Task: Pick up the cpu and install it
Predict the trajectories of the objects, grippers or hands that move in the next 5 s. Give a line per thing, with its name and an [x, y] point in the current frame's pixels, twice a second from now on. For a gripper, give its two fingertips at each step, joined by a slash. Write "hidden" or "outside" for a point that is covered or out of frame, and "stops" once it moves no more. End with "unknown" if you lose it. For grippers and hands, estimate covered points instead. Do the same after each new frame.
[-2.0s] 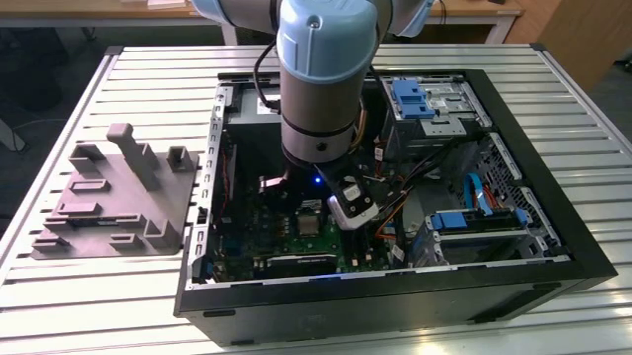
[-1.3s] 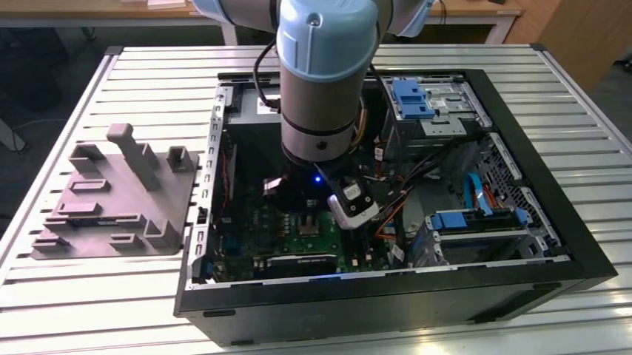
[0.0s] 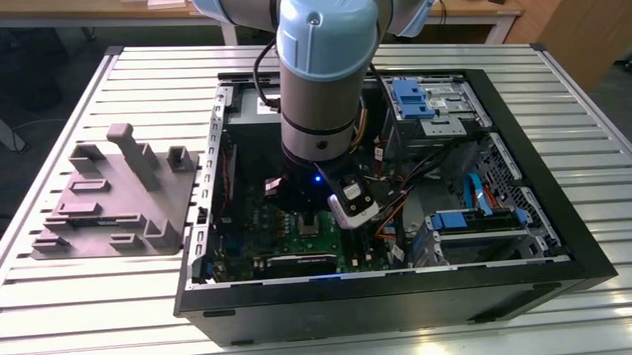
gripper: [314, 224]/[313, 224] [314, 224]/[313, 224] [314, 224]/[313, 224] [314, 219]/[313, 219] [314, 212]/[313, 212] stops

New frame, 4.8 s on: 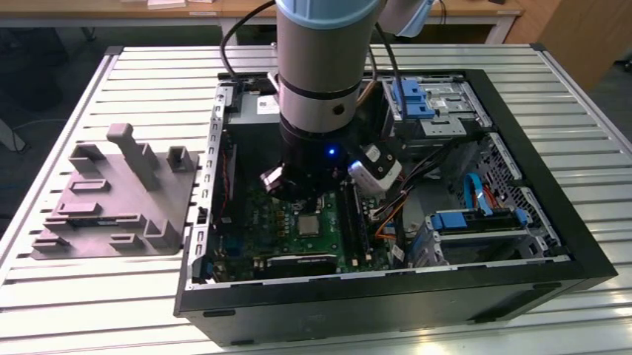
gripper: [314, 211]/[313, 212] [314, 212]/[313, 212] [314, 212]/[313, 212] [314, 212]/[313, 212] [314, 212]/[313, 212] [314, 212]/[314, 212] [314, 208]/[313, 208] [315, 202]/[314, 202] [316, 203]/[316, 203] [322, 201]/[321, 201] [328, 196]/[328, 197]

